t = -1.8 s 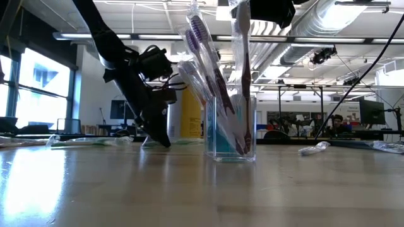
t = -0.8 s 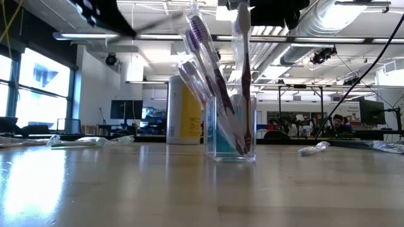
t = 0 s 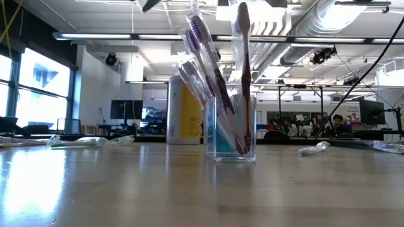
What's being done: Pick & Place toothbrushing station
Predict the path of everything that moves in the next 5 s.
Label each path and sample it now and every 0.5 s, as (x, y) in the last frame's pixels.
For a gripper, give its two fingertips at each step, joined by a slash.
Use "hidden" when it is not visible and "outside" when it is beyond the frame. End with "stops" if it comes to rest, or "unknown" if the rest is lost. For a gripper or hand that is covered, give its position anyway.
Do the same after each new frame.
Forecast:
green wrapped toothbrush: (152, 3) (158, 5) (200, 6) (232, 18) (235, 43) (236, 60) (235, 63) (236, 81) (238, 95) stops
robot's left gripper: outside outside outside outside (166, 19)/(162, 10) (93, 55)/(91, 43) (39, 64)/(39, 58) (23, 62)/(24, 54) outside outside outside
robot's right gripper: outside outside outside outside (232, 41)/(233, 41) (231, 69)/(231, 69) (228, 66)/(231, 69) (214, 39)/(219, 47) (213, 10)/(216, 18) (214, 6)/(217, 14) (215, 2)/(217, 11)

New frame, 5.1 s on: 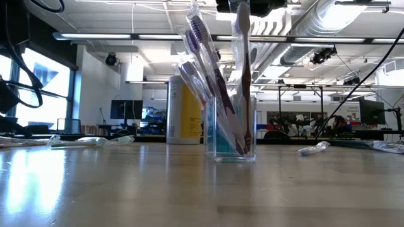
purple wrapped toothbrush: (20, 143) (21, 144) (40, 105) (42, 47) (73, 12) (127, 5) (165, 6) (168, 7) (170, 8) (204, 16) (238, 23)
robot's left gripper: outside outside outside (46, 47)/(46, 46) (86, 6)/(84, 5) outside outside outside outside outside (166, 0)/outside
robot's right gripper: (216, 1)/(218, 10) outside/(218, 7) outside/(219, 7) outside outside outside outside outside outside outside outside

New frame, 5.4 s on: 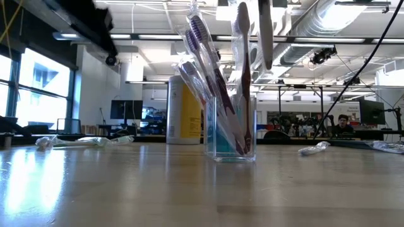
purple wrapped toothbrush: (265, 29) (230, 43) (226, 57) (230, 67) (235, 78) (223, 83) stops
maroon wrapped toothbrush: (245, 78) (230, 80) (228, 82) (225, 83) (223, 84) (226, 82) stops
robot's left gripper: (116, 57)/(106, 42) (103, 72)/(96, 66) (105, 78)/(98, 73) (109, 77)/(104, 73) (110, 76)/(105, 73) (111, 76)/(106, 73) (112, 75)/(106, 72) (114, 74)/(109, 71) (114, 77)/(108, 75) (114, 86)/(108, 86) (114, 86)/(108, 87)
robot's right gripper: outside outside (204, 38)/(204, 39) (212, 63)/(212, 63) (214, 69)/(214, 73) (223, 54)/(222, 65) (272, 37)/(271, 54) (326, 101)/(336, 105) (312, 114)/(324, 116) (314, 141)/(327, 140) (308, 142)/(322, 142)

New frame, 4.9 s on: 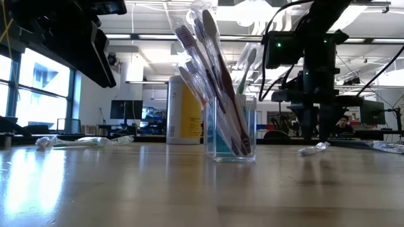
blue wrapped toothbrush: (314, 149) (314, 149) (314, 149) (314, 149) (315, 148) (319, 137) (317, 113) (281, 67) (235, 51) (220, 55) (220, 63)
robot's left gripper: (114, 86)/(108, 87) (115, 86)/(107, 87) (115, 86)/(107, 87) (115, 86)/(107, 87) (115, 86)/(107, 87) (108, 89)/(101, 92) stops
robot's right gripper: (308, 142)/(322, 142) (308, 141)/(323, 142) (307, 141)/(322, 141) (310, 153)/(326, 152) (314, 157)/(322, 156) (317, 148)/(317, 148) (321, 117)/(321, 117) (278, 60)/(278, 60) (225, 51)/(225, 51) (206, 61)/(206, 61) (222, 65)/(223, 65)

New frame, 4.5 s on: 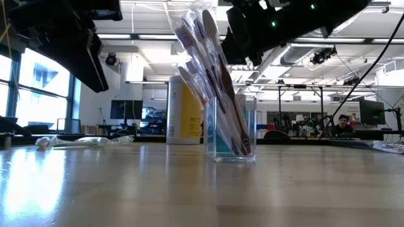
blue wrapped toothbrush: (220, 55) (220, 63) (220, 74) (219, 87) (217, 99) (214, 101) stops
robot's right gripper: (206, 61)/(206, 61) (222, 65)/(223, 65) (215, 76)/(215, 76) (216, 101)/(216, 101) (215, 102)/(217, 104) (216, 101)/(220, 107) (227, 91)/(231, 98) (249, 59)/(249, 70) (278, 50)/(277, 59) (313, 86)/(323, 93) (350, 110)/(370, 111)

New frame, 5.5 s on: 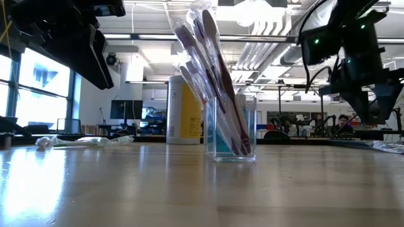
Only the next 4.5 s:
robot's left gripper: (112, 87)/(106, 88) (112, 87)/(106, 89) (112, 88)/(106, 89) (111, 97)/(103, 101) stops
robot's right gripper: (370, 122)/(388, 118) (382, 133)/(394, 127) (371, 136)/(386, 128) (372, 136)/(394, 127) (374, 138)/(398, 129) (375, 140)/(398, 131) (375, 140)/(398, 131) (376, 139)/(398, 131) (375, 139)/(397, 130) (382, 152)/(403, 144)

